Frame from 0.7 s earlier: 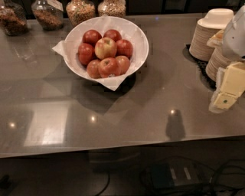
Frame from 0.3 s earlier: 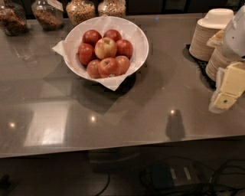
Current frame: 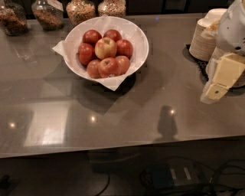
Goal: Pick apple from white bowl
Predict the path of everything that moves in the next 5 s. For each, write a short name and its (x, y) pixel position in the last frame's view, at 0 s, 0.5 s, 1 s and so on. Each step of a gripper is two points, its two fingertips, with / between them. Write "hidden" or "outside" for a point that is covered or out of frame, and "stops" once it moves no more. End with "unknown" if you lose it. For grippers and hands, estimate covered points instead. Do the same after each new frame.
robot gripper: (207, 102)/(204, 98) (183, 84)/(181, 79) (161, 69)/(159, 64) (143, 58)/(141, 54) (131, 54)/(129, 49) (119, 55)/(118, 49) (108, 56)/(107, 50) (98, 56)/(98, 49) (95, 57)/(96, 49) (94, 57)/(96, 49) (96, 59)/(98, 48)

